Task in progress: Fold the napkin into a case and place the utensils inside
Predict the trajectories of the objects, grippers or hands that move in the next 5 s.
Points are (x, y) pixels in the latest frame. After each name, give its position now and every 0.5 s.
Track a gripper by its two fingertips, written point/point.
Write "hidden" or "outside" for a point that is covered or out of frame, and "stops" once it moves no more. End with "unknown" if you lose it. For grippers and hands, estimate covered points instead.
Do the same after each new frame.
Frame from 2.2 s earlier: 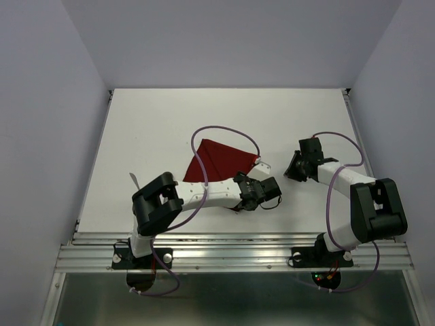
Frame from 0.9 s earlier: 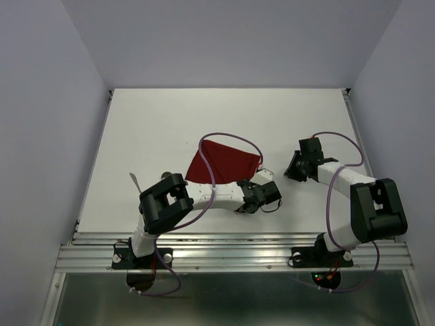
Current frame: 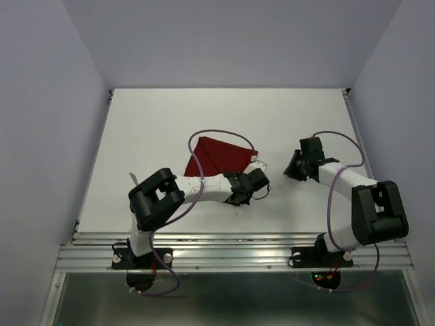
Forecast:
dark red napkin: (219, 170) (222, 172) (222, 172) (223, 173) (236, 169) (258, 159) (279, 161) (317, 171) (311, 169) (284, 167) (269, 168)
robot's left gripper: (241, 196)/(241, 196) (242, 199)/(242, 199) (244, 197)/(244, 197) (244, 196)/(244, 196) (248, 186)/(248, 186) (268, 168)/(268, 168) (284, 171)/(284, 171) (309, 185)/(309, 185) (295, 176)/(295, 176) (254, 170)/(254, 170) (244, 181)/(244, 181)
robot's right gripper: (284, 173)/(287, 174) (259, 169)/(269, 175) (245, 164)/(254, 170) (247, 167)/(247, 167) (255, 158)/(255, 158) (285, 140)/(285, 140) (310, 144)/(310, 144) (344, 148)/(344, 148) (311, 137)/(311, 137) (255, 137)/(255, 137) (244, 147)/(244, 147)

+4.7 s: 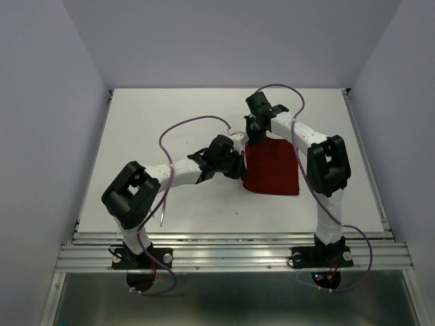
dark red napkin: (272, 166) (267, 170) (262, 168) (257, 165) (256, 164) (255, 163) (256, 163) (261, 167) (266, 170) stops
robot's left gripper: (248, 176)/(248, 176) (242, 185)/(242, 185) (237, 190)/(241, 191) (229, 194)/(240, 197) (219, 167)/(225, 168) (214, 149)/(214, 149) (219, 153)/(219, 153) (229, 160)/(229, 160) (227, 169)/(227, 169) (224, 168)/(224, 168) (226, 165)/(226, 165)
robot's right gripper: (249, 142)/(249, 142) (241, 150)/(241, 150) (233, 152)/(233, 152) (219, 148)/(231, 149) (249, 133)/(253, 134) (274, 164)/(274, 164) (278, 179)/(278, 179) (283, 183)/(283, 183) (272, 171)/(276, 171) (242, 166)/(248, 166) (231, 167)/(238, 167)

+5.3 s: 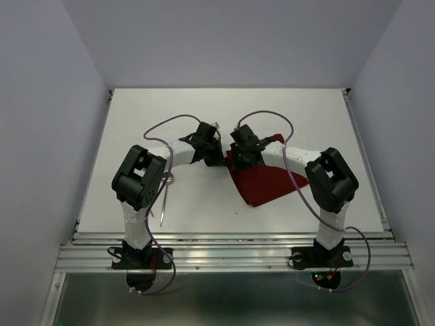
robot's left gripper: (226, 164)/(226, 164) (228, 164)/(228, 164) (228, 163)/(228, 163) (228, 163)/(228, 163) (226, 162)/(226, 162) (217, 159)/(217, 159) (213, 161)/(222, 157) (218, 164)/(225, 161) (223, 163)/(223, 163) stops
robot's right gripper: (233, 168)/(236, 168) (234, 168)/(236, 168) (233, 167)/(233, 167) (229, 164)/(229, 164) (226, 168)/(226, 168) (223, 169)/(228, 168) (235, 172)/(242, 171) (236, 185)/(247, 184) (232, 196)/(244, 194) (237, 200)/(242, 199) (240, 197)/(240, 197)

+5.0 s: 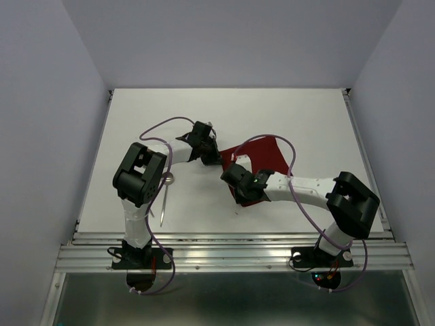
robot's right gripper: (241, 196)/(241, 196) (238, 200)/(245, 198) (243, 200)/(243, 200) (251, 195)/(256, 194) (245, 194)/(253, 192) (249, 191)/(250, 191) (242, 197)/(242, 197) (249, 186)/(249, 186) (251, 198)/(251, 198) (261, 189)/(261, 189) (293, 172)/(294, 172)

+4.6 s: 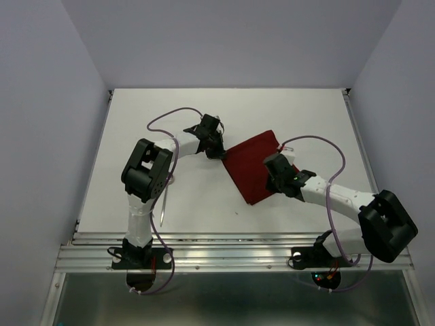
dark red napkin: (262, 167) (261, 167) (254, 167) (240, 168) (236, 171) stops
robot's left gripper: (226, 158)/(226, 158) (226, 158)/(226, 158) (234, 167)/(234, 167) (227, 158)/(227, 158) (229, 151)/(229, 151) (229, 155)/(229, 155) (228, 153)/(228, 153) (228, 154)/(228, 154) (229, 153)/(235, 154) (240, 147)/(248, 148) (236, 147)/(244, 148)
robot's right gripper: (268, 184)/(268, 184) (296, 170)/(297, 171) (294, 170)/(294, 170) (268, 185)/(268, 185) (270, 183)/(271, 184) (260, 144)/(260, 144) (259, 148)/(259, 148) (264, 145)/(264, 145) (266, 143)/(267, 144) (286, 142)/(294, 145) (264, 151)/(277, 156)

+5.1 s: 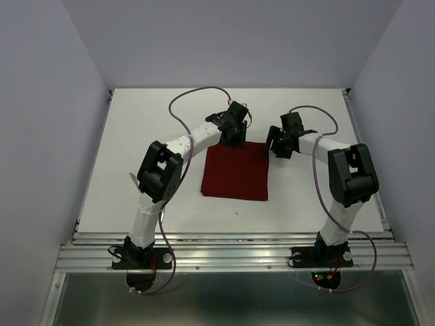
robot's left gripper: (237, 146)/(243, 147) (243, 149)/(243, 149) (247, 143)/(247, 143) stops
robot's right gripper: (262, 151)/(274, 155) (258, 147)/(268, 150) (257, 144)/(267, 147) (257, 143)/(267, 146) (259, 145)/(260, 146) (252, 145)/(252, 145) (243, 142)/(244, 142) (243, 141)/(250, 143) (256, 146)/(257, 146) (254, 139)/(262, 142) (249, 155)/(249, 155)

